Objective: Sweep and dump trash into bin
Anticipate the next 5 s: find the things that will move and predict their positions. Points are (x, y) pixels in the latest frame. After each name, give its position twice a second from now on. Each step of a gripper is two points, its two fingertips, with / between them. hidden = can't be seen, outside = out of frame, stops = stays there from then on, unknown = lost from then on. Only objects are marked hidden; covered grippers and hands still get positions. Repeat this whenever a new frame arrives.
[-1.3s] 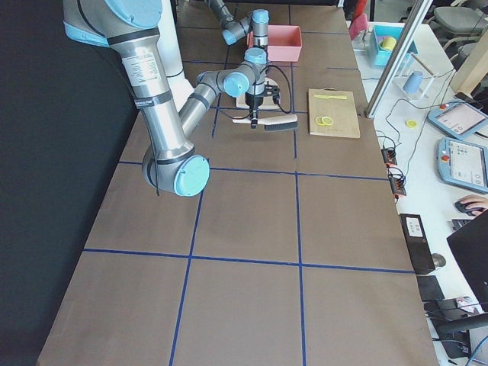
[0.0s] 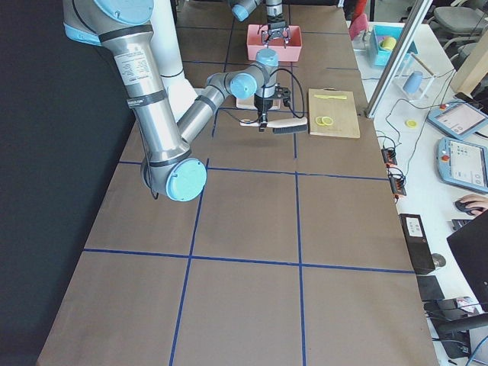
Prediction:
white hand brush with dark bristles: (278, 125) (282, 139) (282, 152) (281, 164) (268, 186) (255, 204) (252, 210) (248, 216) (246, 220) stops
robot's left gripper: (284, 50)/(268, 53) (288, 31)/(274, 36) (288, 7)/(280, 14) outside/(276, 1) outside stops
robot's right gripper: (261, 127)/(261, 131) (264, 141)/(265, 145) (265, 158)/(266, 162) (263, 167)/(264, 172) (251, 182)/(252, 187) (237, 209)/(237, 214) (233, 218)/(233, 223) (230, 216)/(230, 224) (235, 197)/(234, 216) (241, 206)/(245, 229) (227, 239)/(227, 266)

